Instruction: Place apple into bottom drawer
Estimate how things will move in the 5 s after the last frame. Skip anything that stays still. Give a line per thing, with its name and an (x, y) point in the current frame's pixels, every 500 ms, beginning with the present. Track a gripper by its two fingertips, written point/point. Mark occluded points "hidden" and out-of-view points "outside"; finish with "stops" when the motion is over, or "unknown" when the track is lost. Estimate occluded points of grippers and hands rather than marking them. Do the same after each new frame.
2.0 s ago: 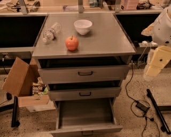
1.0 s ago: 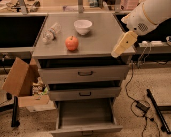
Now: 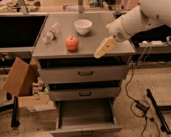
red apple: (72, 43) (72, 43) (72, 43) (72, 43) (72, 43) (71, 43) (69, 44) (68, 43) (71, 47) (77, 55) (88, 68)
robot gripper: (96, 56)/(106, 26) (86, 55)/(98, 29) (79, 54)/(91, 31) (74, 54)/(86, 32) (70, 54)/(81, 33) (68, 53)/(77, 35) (67, 50)/(71, 39) (66, 51)/(69, 37) (69, 55)/(71, 41) (75, 63)/(77, 49) (87, 77)/(88, 62)

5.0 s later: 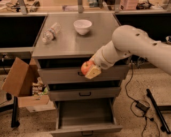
red apple: (88, 68) (96, 81) (99, 86) (102, 99) (103, 107) (102, 111) (101, 113) (101, 115) (99, 116) (96, 117) (95, 119)
robot gripper: (87, 77)/(88, 62) (95, 89)/(96, 75) (96, 94)/(98, 80) (100, 106)/(102, 94) (100, 113)/(103, 102) (99, 117)/(102, 107) (98, 119)/(101, 109) (98, 120)/(101, 111) (96, 120)/(99, 112) (94, 121)/(97, 114) (93, 123)/(95, 116)

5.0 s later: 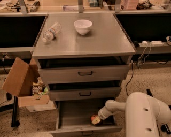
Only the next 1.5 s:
red apple: (95, 119) (95, 120) (92, 121) (90, 121)
robot gripper: (93, 123)/(95, 116) (93, 124)/(95, 117) (93, 125)/(97, 116) (94, 126)/(98, 115)

